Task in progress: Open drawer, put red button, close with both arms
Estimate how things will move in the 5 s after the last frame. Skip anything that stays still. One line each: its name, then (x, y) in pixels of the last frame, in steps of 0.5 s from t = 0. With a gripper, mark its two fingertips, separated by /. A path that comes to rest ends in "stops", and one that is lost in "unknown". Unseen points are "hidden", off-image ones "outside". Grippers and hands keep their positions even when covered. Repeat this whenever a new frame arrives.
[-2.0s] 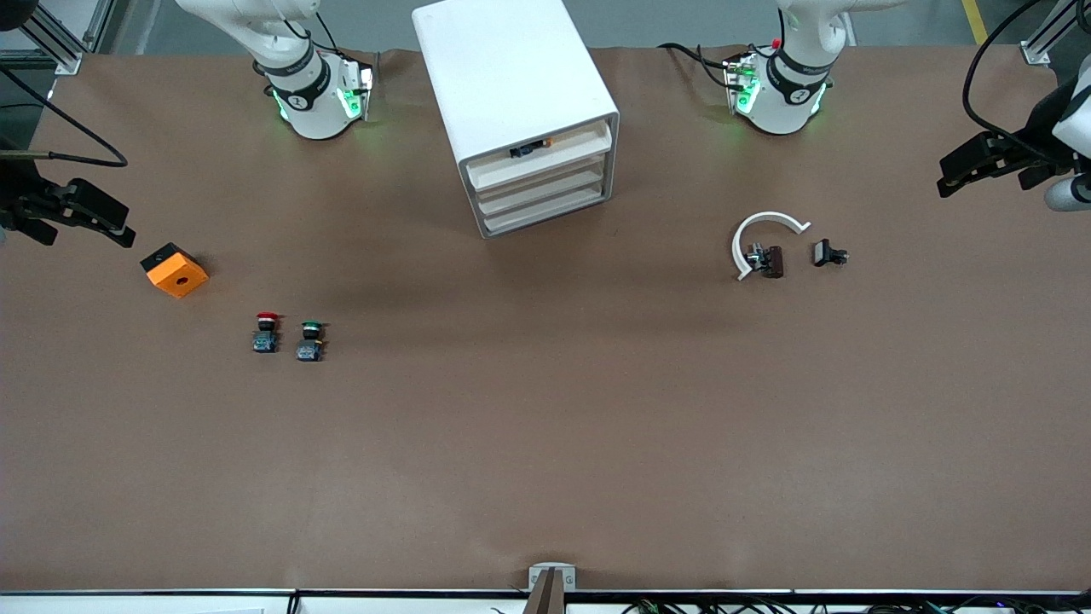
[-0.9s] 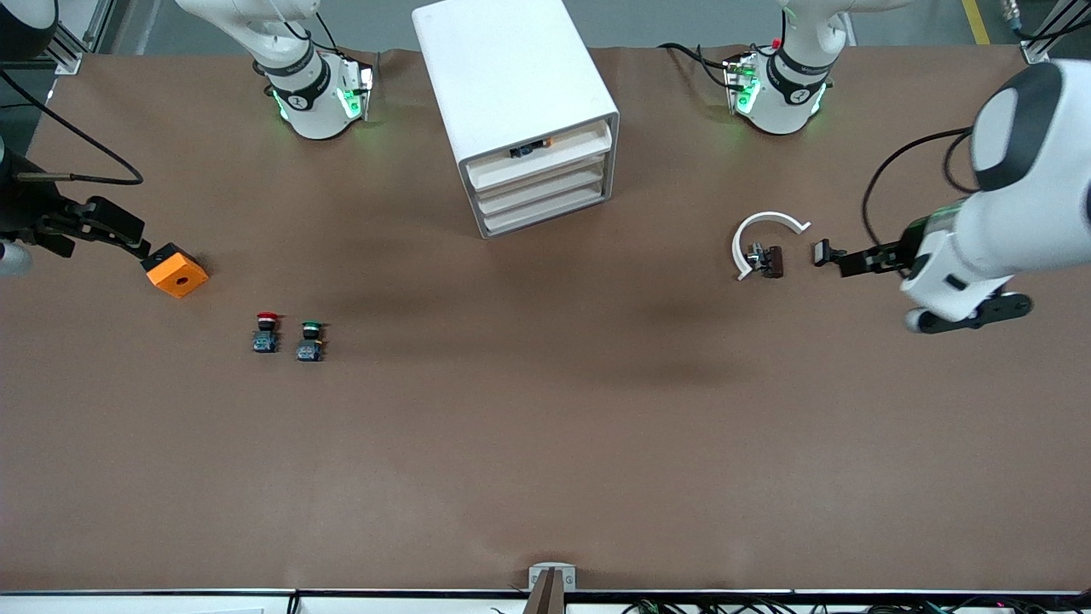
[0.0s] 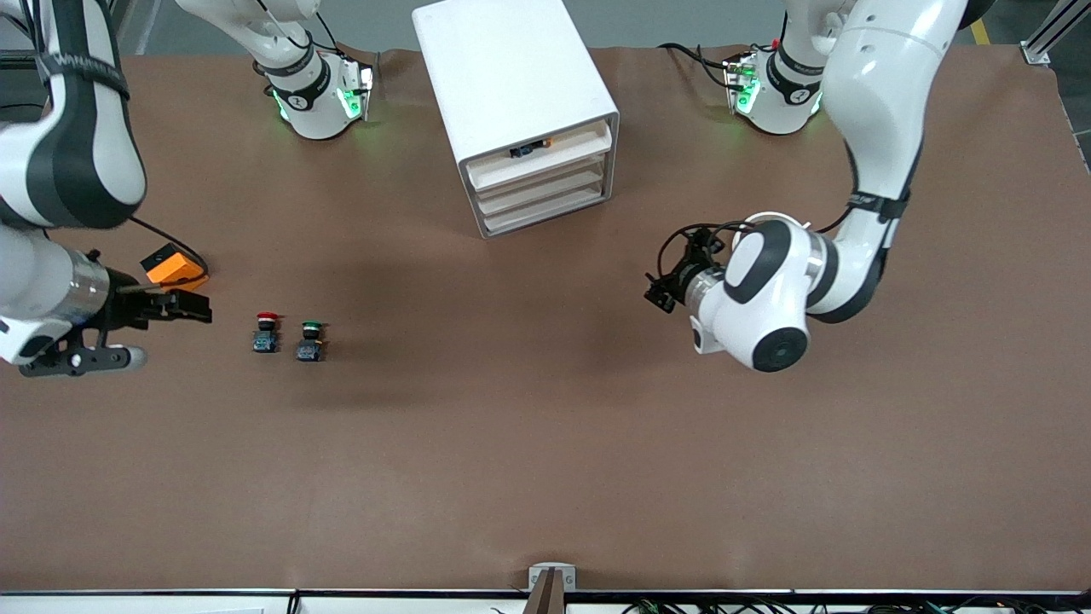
red push button: (266, 333) (266, 333) (266, 333) (266, 333) (265, 333) (263, 334) (254, 320) (238, 292) (335, 220) (470, 184) (540, 191)
white drawer: (523, 126) (523, 126) (523, 126) (523, 126) (523, 126) (523, 126) (536, 152) (559, 201) (561, 213) stops
robot's left gripper: (648, 274)/(678, 234) (612, 259)/(621, 217) (572, 232)/(572, 195) (555, 214)/(553, 189) (551, 191)/(550, 168) (545, 170)/(545, 165) (561, 204)/(561, 199) (585, 250)/(585, 245) (595, 276)/(596, 254) (648, 330)/(652, 286) (744, 352)/(762, 301)
robot's right gripper: (148, 324)/(207, 318) (186, 353)/(237, 347) (211, 352)/(259, 345) (227, 352)/(272, 346) (237, 340)/(280, 338) (250, 340)/(275, 338) (242, 350)/(261, 348) (223, 302)/(247, 303) (310, 226)/(333, 235) (457, 183)/(474, 199) (536, 194)/(548, 211)

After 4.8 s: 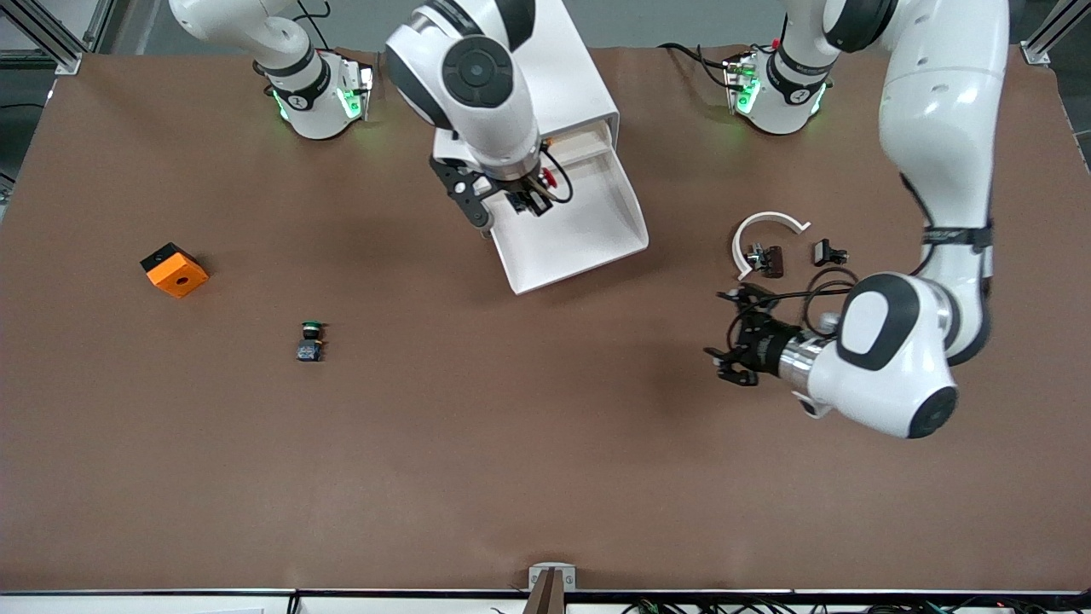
red push button: (535, 186) (549, 202) (562, 219) (563, 226) (563, 227) (563, 227) (561, 222) (556, 211) (552, 201) hidden hidden
white drawer: (561, 213) (561, 213) (561, 213) (561, 213) (561, 213) (561, 213) (559, 209) (554, 197) (548, 181) (534, 151) (523, 126)
robot's left gripper: (708, 347)/(719, 296) (797, 352)/(827, 304) (824, 355)/(874, 326) (772, 361)/(825, 341) (675, 344)/(727, 331) (601, 308)/(651, 299) (586, 301)/(633, 293) (572, 283)/(619, 276) (560, 248)/(606, 244) (549, 218)/(594, 215) (540, 200)/(585, 197)
robot's right gripper: (518, 187)/(532, 205) (551, 207)/(561, 225) (553, 217)/(562, 235) (549, 203)/(568, 245) (460, 174)/(493, 222) (330, 173)/(382, 205) (216, 197)/(272, 211) (163, 221)/(221, 226) (140, 220)/(203, 222) (106, 210)/(175, 211) (91, 201)/(162, 204)

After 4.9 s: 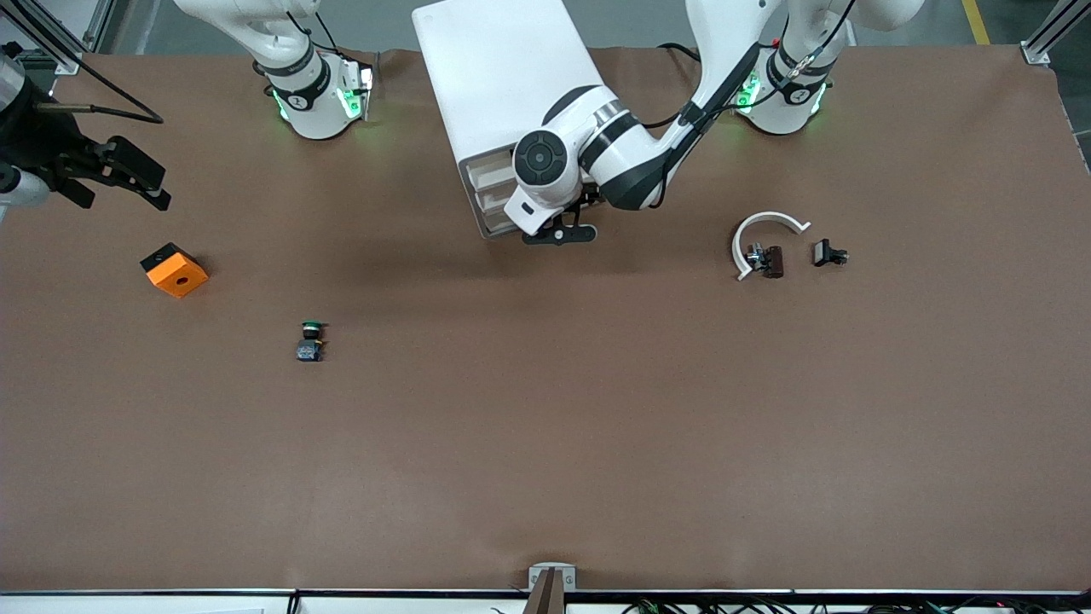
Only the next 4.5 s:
robot's left gripper: (542, 202)/(586, 199) (537, 190)/(582, 188) (534, 186)/(579, 187) (552, 235)/(600, 231) (695, 353)/(744, 330) (845, 370)/(895, 338) (888, 287)/(948, 258) (943, 223)/(1007, 207) (907, 194)/(974, 185) (919, 194)/(991, 187)

